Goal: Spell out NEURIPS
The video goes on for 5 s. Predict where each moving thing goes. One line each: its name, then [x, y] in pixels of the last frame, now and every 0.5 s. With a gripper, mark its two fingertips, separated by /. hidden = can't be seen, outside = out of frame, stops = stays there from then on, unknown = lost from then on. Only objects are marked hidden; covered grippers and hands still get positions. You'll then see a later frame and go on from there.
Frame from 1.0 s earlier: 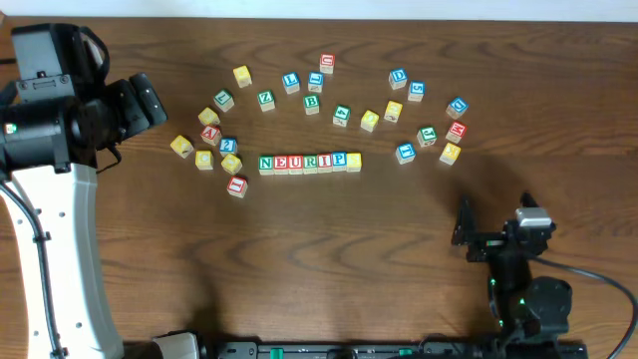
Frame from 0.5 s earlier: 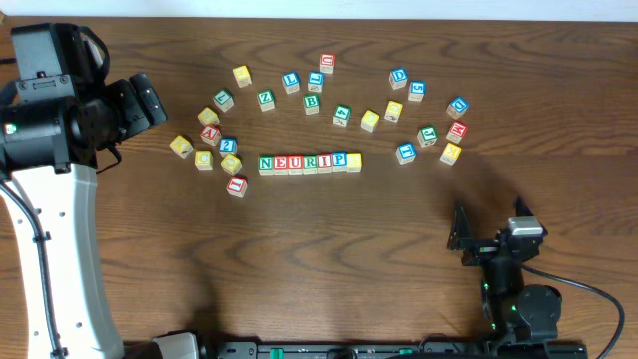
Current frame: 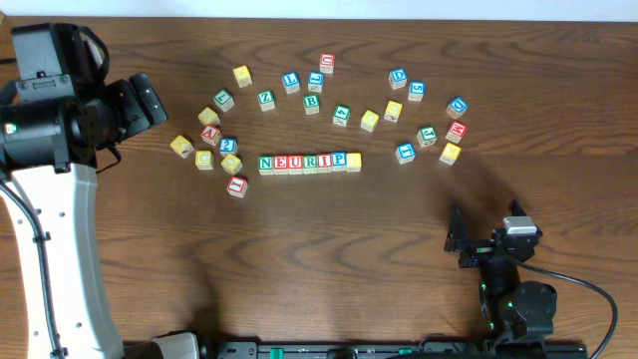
robot's left gripper: [97, 121]/[154, 99] [97, 121]/[154, 99] [97, 121]/[154, 99] [88, 122]/[146, 100] [111, 171]/[167, 157] [127, 200]/[180, 189] [130, 205]/[184, 195] [133, 206]/[186, 196] [138, 210]/[191, 202] stops

